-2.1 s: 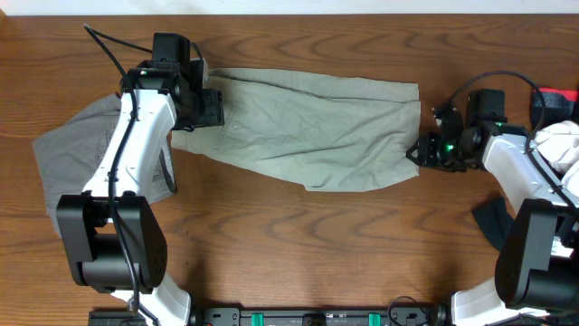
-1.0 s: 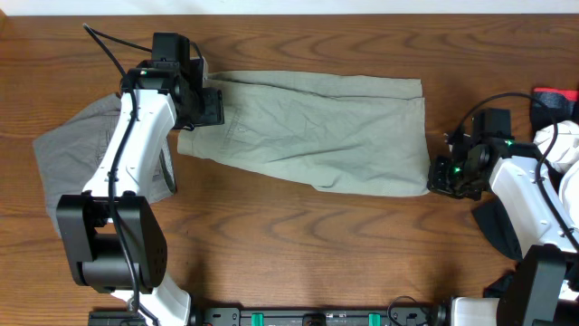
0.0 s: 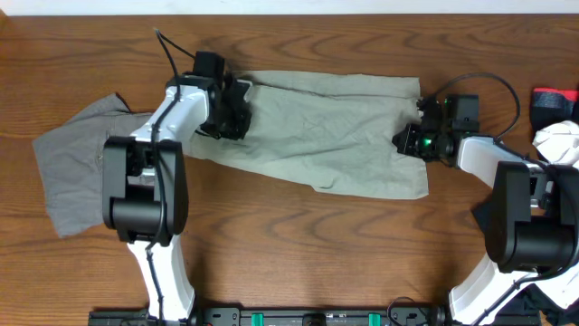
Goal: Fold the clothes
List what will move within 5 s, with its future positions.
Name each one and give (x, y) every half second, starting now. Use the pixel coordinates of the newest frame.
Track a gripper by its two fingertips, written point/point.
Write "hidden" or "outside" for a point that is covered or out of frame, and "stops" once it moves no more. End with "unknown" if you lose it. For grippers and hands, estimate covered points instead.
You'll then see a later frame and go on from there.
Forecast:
khaki green shorts: (315, 130) (324, 131) (335, 132) (338, 133) (338, 133) (328, 138) (326, 144) (334, 147) (329, 145) (304, 140) (303, 133)
robot's left gripper: (245, 129)/(245, 130) (230, 133)/(241, 134) (263, 96)/(277, 101) (304, 127)/(313, 127) (273, 127)/(282, 127) (228, 123)/(249, 120) (178, 120)/(211, 110) (215, 133)/(226, 129) (227, 140)/(228, 140) (184, 100)/(185, 100) (248, 88)/(249, 88)
robot's right gripper: (394, 141)/(394, 141) (423, 140)/(423, 140) (400, 117)/(401, 117) (337, 132)/(337, 132) (394, 111)/(394, 111) (424, 127)/(424, 127) (425, 139)/(433, 147) (414, 159)/(420, 164) (400, 153)/(404, 154) (407, 149)/(412, 151) (407, 150)/(412, 152)

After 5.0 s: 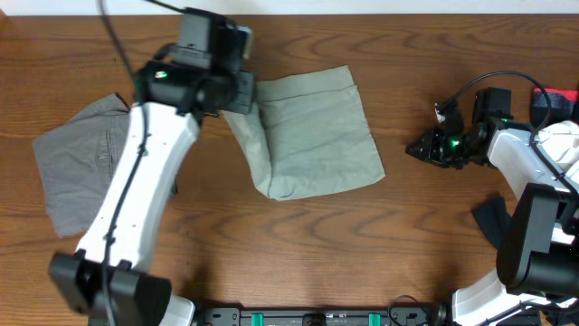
khaki green shorts: (303, 133) (317, 144) (330, 158) (339, 168) (345, 174) (345, 173) (345, 173) (344, 173) (351, 174) (356, 175) (356, 175)
robot's left gripper: (248, 88)/(249, 88) (318, 115)/(319, 116) (338, 133)/(339, 134) (346, 138)/(347, 139) (369, 156)/(370, 156) (347, 144)/(378, 156) (294, 128)/(312, 134) (301, 153)/(306, 156) (296, 152)/(301, 155) (257, 140)/(283, 143) (279, 172)/(308, 164)
robot's right gripper: (407, 150)/(412, 152) (406, 147)/(412, 149) (395, 159)/(398, 160) (389, 156)/(390, 156) (389, 156)/(389, 156) (388, 156)/(389, 156) (432, 150)/(434, 152) (387, 161)/(391, 161) (417, 192)/(421, 193) (406, 151)/(417, 152) (400, 150)/(415, 151)

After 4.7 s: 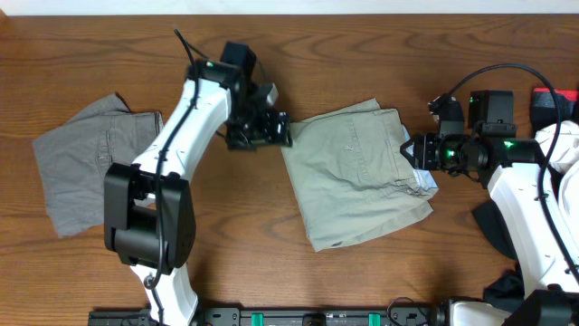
khaki green shorts: (356, 175) (356, 175) (371, 177) (244, 122) (166, 134) (140, 111) (140, 132) (112, 122) (84, 112) (56, 101) (73, 132)
robot's left gripper: (262, 149)/(295, 148) (289, 185)/(317, 172) (326, 189)/(327, 189) (231, 119)/(232, 119) (102, 144)/(102, 143) (128, 83)/(129, 82) (96, 100)/(96, 100) (42, 71)/(43, 71) (40, 92)/(41, 92) (29, 94)/(30, 93) (68, 146)/(76, 138)

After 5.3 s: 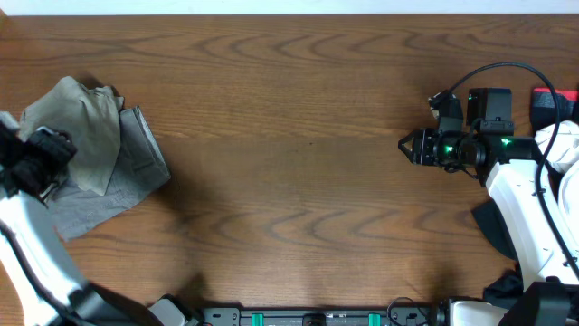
khaki green shorts: (72, 132) (72, 132) (73, 132) (77, 135) (92, 154) (101, 158) (107, 158) (113, 158) (113, 163) (114, 163) (100, 163)
dark gray shorts: (97, 167) (97, 167) (97, 167) (97, 166) (98, 164) (96, 163) (95, 161) (95, 160) (92, 159) (91, 159) (84, 159)
robot's left gripper: (44, 153)/(63, 133) (69, 168)/(90, 148) (87, 176)/(105, 160) (101, 147)/(101, 146) (114, 157)/(118, 153) (118, 170)/(139, 147) (124, 163)/(143, 144) (159, 154)/(185, 141) (174, 168)/(196, 156) (148, 155)/(149, 155) (109, 174)/(110, 173)

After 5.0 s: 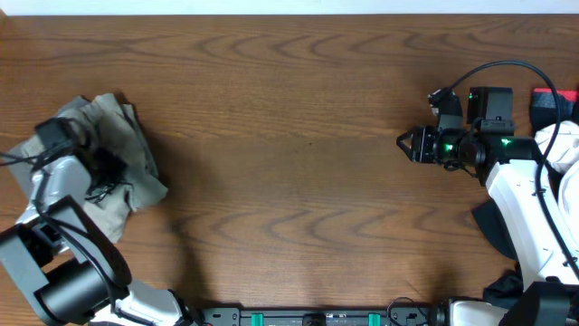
khaki green shorts: (100, 163) (103, 164) (101, 164) (103, 164) (124, 155) (145, 147) (166, 139) stops
dark gray shorts: (83, 159) (83, 160) (83, 160) (83, 160) (105, 150) (126, 140) (147, 129) stops
robot's left gripper: (107, 174)/(109, 172) (106, 128)/(129, 109) (27, 160)/(40, 142) (62, 175)/(62, 174) (129, 131)/(130, 131) (116, 142)/(139, 128) (116, 97)/(155, 92) (186, 133)/(236, 149) (184, 122)/(234, 135) stops
robot's right gripper: (398, 140)/(412, 141) (398, 136)/(413, 137) (399, 139)/(414, 140) (399, 145)/(414, 147) (399, 145)/(414, 147) (399, 146)/(414, 148) (401, 144)/(415, 146) (443, 144)/(490, 142) (444, 163)/(498, 157) (467, 151)/(529, 151) (425, 195)/(475, 190)

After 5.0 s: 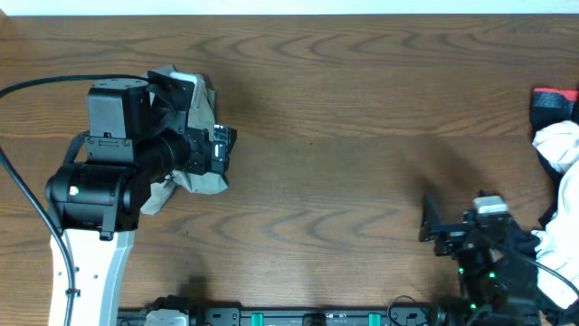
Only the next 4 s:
robot's left gripper: (184, 123)/(234, 135) (183, 122)/(234, 135) (183, 122)/(234, 135) (176, 120)/(228, 133) (157, 164)/(210, 174) (166, 193)/(216, 203) (174, 193)/(221, 202) stops
robot's right gripper: (425, 195)/(475, 190) (411, 196)/(458, 189) stops

